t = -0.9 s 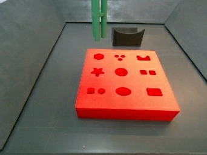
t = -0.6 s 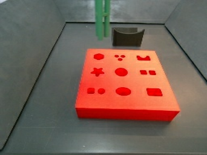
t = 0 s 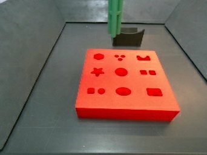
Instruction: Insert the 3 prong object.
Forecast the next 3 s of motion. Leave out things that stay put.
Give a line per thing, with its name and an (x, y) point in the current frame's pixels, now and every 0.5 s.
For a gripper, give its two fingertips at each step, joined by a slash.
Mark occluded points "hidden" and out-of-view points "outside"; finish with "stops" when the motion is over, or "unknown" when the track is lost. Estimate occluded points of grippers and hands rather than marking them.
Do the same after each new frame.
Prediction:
green three-prong peg: (115, 7) (122, 17) (127, 25) (128, 27) (127, 29) (123, 31) (125, 32)
gripper: outside outside (138, 12)/(123, 12) (138, 13)/(125, 14) (136, 16)/(123, 18) (132, 19)/(118, 20) (133, 21)/(120, 22)

